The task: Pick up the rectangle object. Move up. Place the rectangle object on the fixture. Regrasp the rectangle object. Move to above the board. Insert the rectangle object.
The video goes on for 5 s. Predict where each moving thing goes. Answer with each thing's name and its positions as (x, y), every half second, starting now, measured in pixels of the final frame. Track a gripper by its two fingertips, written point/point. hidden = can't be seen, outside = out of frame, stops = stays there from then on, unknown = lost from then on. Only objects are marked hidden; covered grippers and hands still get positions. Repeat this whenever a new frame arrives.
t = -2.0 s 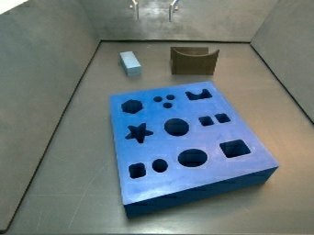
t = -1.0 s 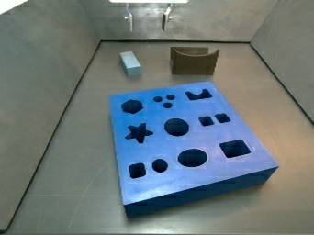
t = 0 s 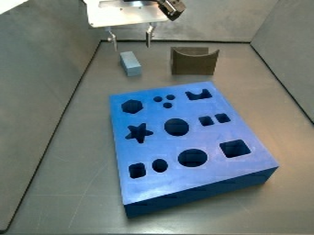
gripper: (147, 47)/(119, 51) (147, 57)/(120, 61) (146, 66)/(120, 70) (135, 68)/(123, 70) stops

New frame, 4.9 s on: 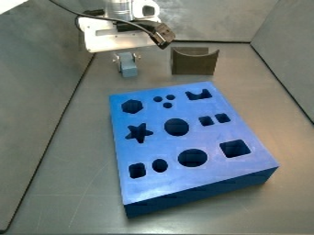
light blue rectangular block: (128, 65) (127, 65) (125, 59) (124, 52) (124, 38) (122, 21) (121, 4) (132, 0) (147, 1) (161, 1) (173, 0)
gripper: (135, 69)/(123, 70) (134, 69)/(122, 71) (134, 67)/(122, 69) (132, 56)/(119, 58) (132, 43)/(118, 45) (131, 26)/(116, 28) (129, 6)/(114, 7) (141, 5)/(126, 6) (156, 5)/(141, 7) (170, 6)/(155, 8) (180, 3)/(165, 4)

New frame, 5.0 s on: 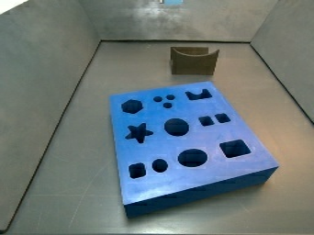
light blue rectangular block: (173, 0) (180, 0) (188, 0) (194, 7) (193, 31) (194, 42) (193, 49) (193, 54) stops
gripper: (180, 3)/(165, 4) (188, 2)/(174, 3) (197, 3)/(183, 2) (202, 12)/(188, 12) (201, 39)/(188, 38) (201, 50)/(189, 49) (210, 47)/(182, 46) (215, 27)/(185, 27) (219, 11)/(187, 9) (225, 0)/outside (226, 3)/outside

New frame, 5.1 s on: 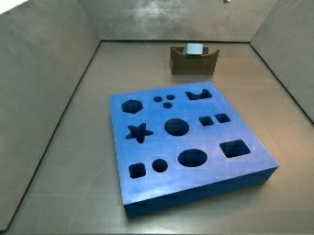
gripper: (226, 3)/outside (224, 3)/outside (223, 3)/outside (222, 2)/outside (222, 0)/outside outside outside outside outside (210, 23)/(179, 22) (207, 43)/(179, 43)

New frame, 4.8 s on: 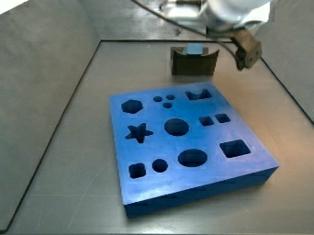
light blue rectangular block: (193, 54) (193, 54) (193, 54) (196, 48) (202, 22) (206, 0) hidden hidden hidden hidden hidden
gripper: (208, 35)/(179, 35) (207, 51)/(179, 52) (207, 52)/(179, 53) (203, 48)/(190, 48) (210, 25)/(196, 25) outside outside outside outside outside (177, 25)/(154, 22)

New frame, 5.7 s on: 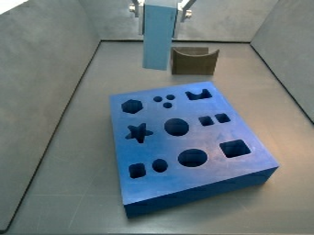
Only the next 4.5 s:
light blue rectangular block: (158, 34) (168, 35) (179, 36) (188, 50) (198, 58) (210, 62) (217, 73) (223, 86) (225, 95) (226, 105)
gripper: (172, 37)/(148, 34) (172, 37)/(147, 35) (187, 34)/(163, 33) (200, 54)/(177, 53) (211, 60)/(189, 60) (223, 64)/(198, 64) (231, 79)/(204, 78) (238, 90)/(211, 90) (236, 100)/(212, 99) (237, 109)/(211, 108)

